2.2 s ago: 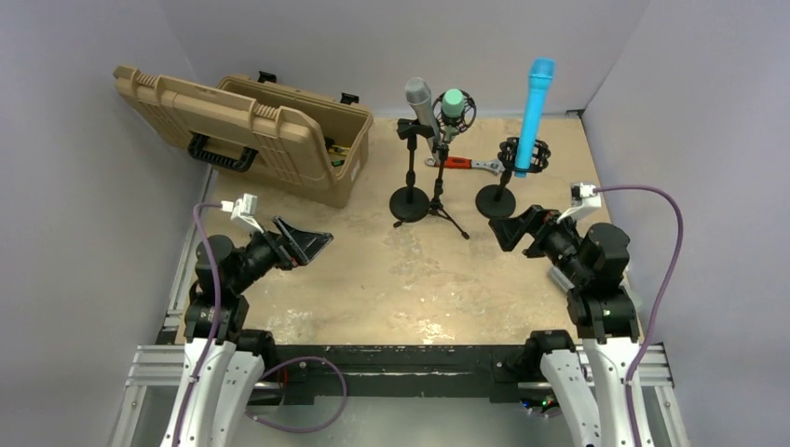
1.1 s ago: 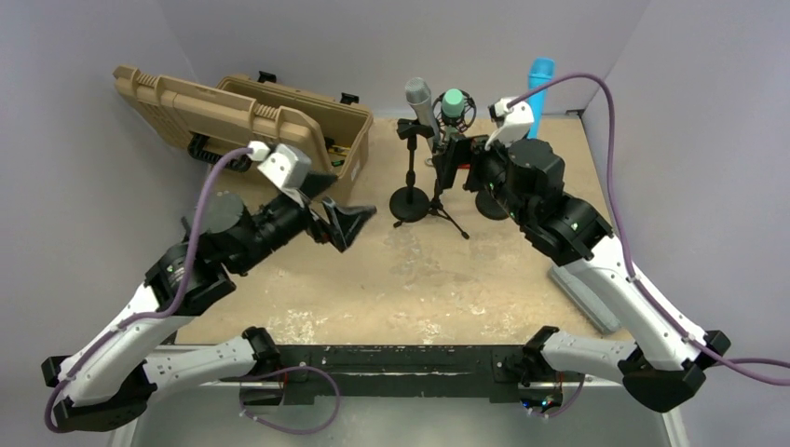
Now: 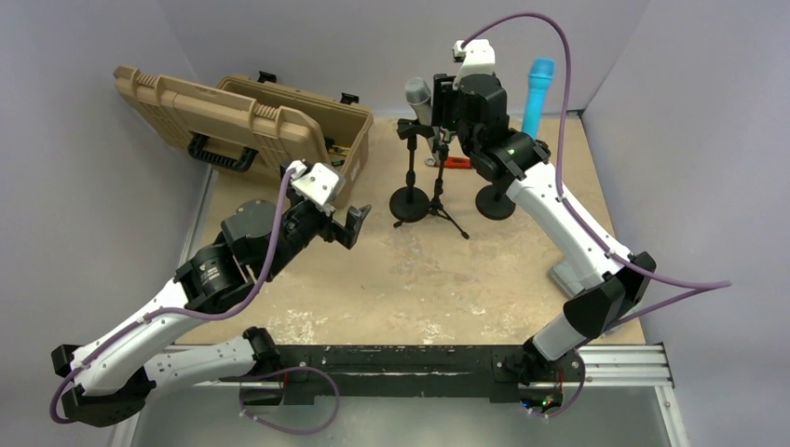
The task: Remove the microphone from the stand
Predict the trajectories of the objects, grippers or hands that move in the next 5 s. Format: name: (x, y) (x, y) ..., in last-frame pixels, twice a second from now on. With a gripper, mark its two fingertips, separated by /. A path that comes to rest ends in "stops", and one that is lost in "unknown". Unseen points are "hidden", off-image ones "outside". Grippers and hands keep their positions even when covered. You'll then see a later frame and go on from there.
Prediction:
mint green microphone: (452, 112) (452, 112) (452, 112) (458, 103) (473, 82) (503, 110) (422, 247) (406, 280) (401, 284) (394, 283) (357, 277)
robot's left gripper: (328, 174)/(369, 205) (329, 174)/(369, 205) (330, 175)/(371, 206) (331, 175)/(371, 206) (332, 175)/(372, 206) (329, 176)/(370, 206) (360, 194)/(391, 233) (389, 250)/(413, 285) (395, 268)/(416, 290) (401, 273)/(411, 283) (349, 265)/(362, 268)
robot's right gripper: (440, 99)/(466, 97) (442, 96)/(466, 94) (443, 98)/(463, 96) (450, 88)/(470, 87) (470, 57)/(493, 57) (513, 91)/(535, 87) (423, 229)/(434, 221) (413, 256)/(420, 247) (409, 263)/(414, 255) (409, 260)/(415, 249) (428, 241)/(449, 221)

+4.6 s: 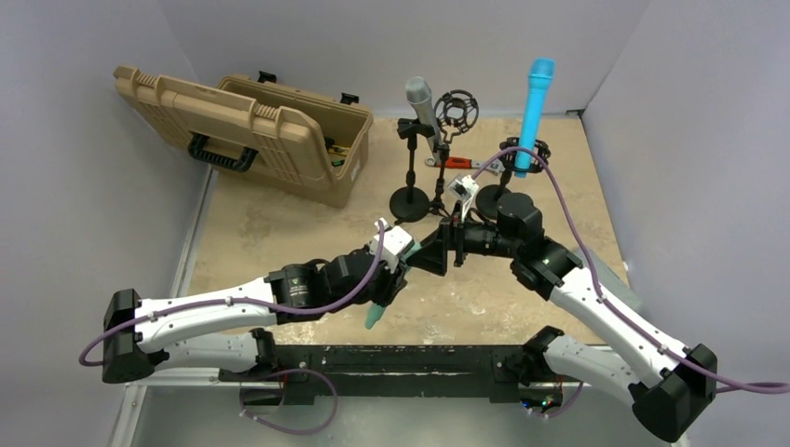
mint green microphone: (391, 283) (340, 273) (308, 268) (314, 282) (317, 297) (318, 297) (322, 296) stops
robot's left gripper: (394, 272)/(405, 281) (321, 260)/(334, 259) (298, 256)/(310, 252) (312, 270)/(324, 268) (314, 288)/(326, 286) (310, 288)/(326, 286) (303, 281)/(329, 277) (323, 223)/(351, 233) (349, 190)/(376, 216) (343, 190)/(370, 219) (342, 191)/(370, 219)
robot's right gripper: (407, 259)/(420, 243) (433, 238)/(454, 217) (435, 239)/(458, 219) (437, 236)/(461, 217) (438, 236)/(462, 217) (441, 236)/(464, 216) (442, 234)/(467, 216) (453, 213)/(485, 203) (495, 165)/(538, 170) (519, 113)/(562, 122) (520, 106)/(547, 111)

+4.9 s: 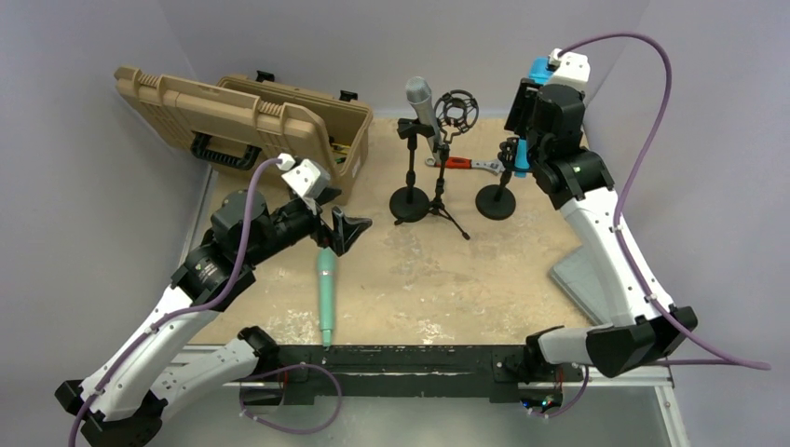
blue microphone: (533, 115) (532, 114) (530, 112) (546, 73) (424, 178) (369, 267) (352, 291) stops
robot's left gripper: (342, 191)/(371, 219) (338, 191)/(367, 218) (338, 190)/(368, 217) (337, 188)/(367, 214) (317, 182)/(351, 203) (281, 181)/(320, 191) stops
robot's right gripper: (521, 106)/(549, 112) (521, 111)/(537, 113) (525, 107)/(540, 109) (537, 70)/(554, 72) (413, 184)/(422, 177) (347, 289)/(357, 286) (338, 285)/(350, 287) (341, 291)/(354, 292) (345, 284)/(357, 286) (343, 284)/(360, 286) (341, 267)/(366, 266)

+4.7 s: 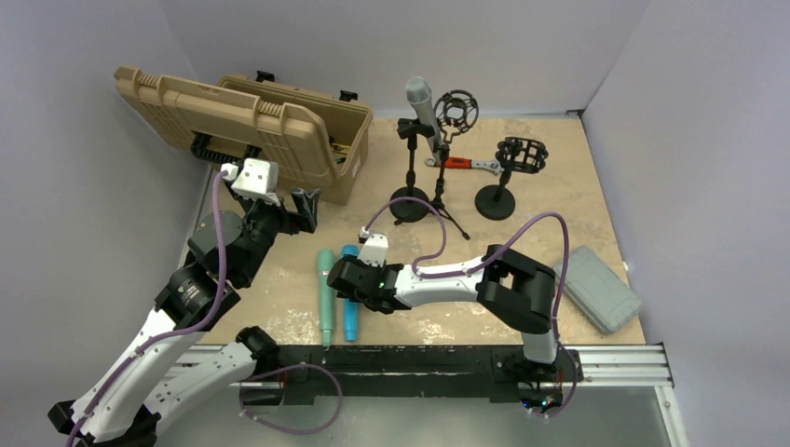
robot's left gripper: (280, 180)/(319, 189) (280, 180)/(319, 189) (283, 181)/(322, 190) (285, 182)/(323, 192) (293, 183)/(330, 193) (299, 184)/(336, 195) (301, 184)/(338, 196) stops
robot's right gripper: (344, 284)/(362, 285) (348, 250)/(376, 246) (451, 172)/(483, 175) (537, 116)/(572, 129) (540, 136)/(557, 150) (524, 147)/(534, 155) (519, 145)/(526, 152) (514, 152)/(523, 161) (519, 140)/(527, 148) (517, 139)/(520, 144) (511, 145)/(514, 151)

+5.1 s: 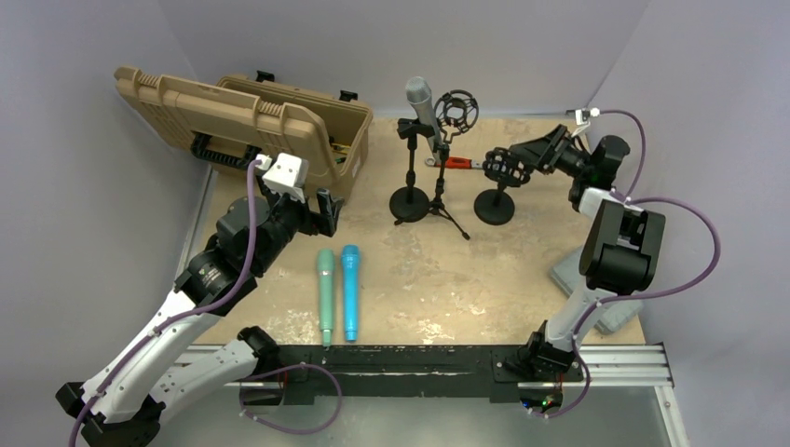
robot's right gripper: (509, 148)/(515, 155) (505, 169)/(515, 179) (522, 143)/(533, 150) (510, 150)/(514, 155) (505, 162)/(512, 171) (512, 141)/(519, 147) (511, 146)/(514, 151) (510, 150)/(513, 154) (510, 151)/(514, 156) (503, 169)/(510, 179) (537, 128)/(560, 146)

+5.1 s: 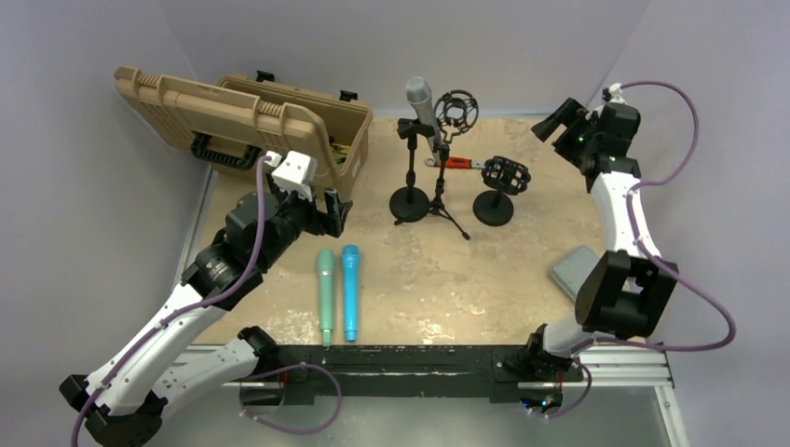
black round-base stand with shock mount: (499, 190) (499, 190) (499, 190) (499, 190) (509, 185) (551, 172) stops
robot's right gripper: (533, 129)/(557, 146) (519, 141)/(551, 156) (510, 165)/(534, 173) (517, 178)/(531, 183) (543, 175)/(550, 178) (587, 165)/(593, 169) (564, 147)/(592, 163) (555, 133)/(589, 149) (528, 122)/(567, 132) (458, 129)/(487, 134) (452, 121)/(471, 133)

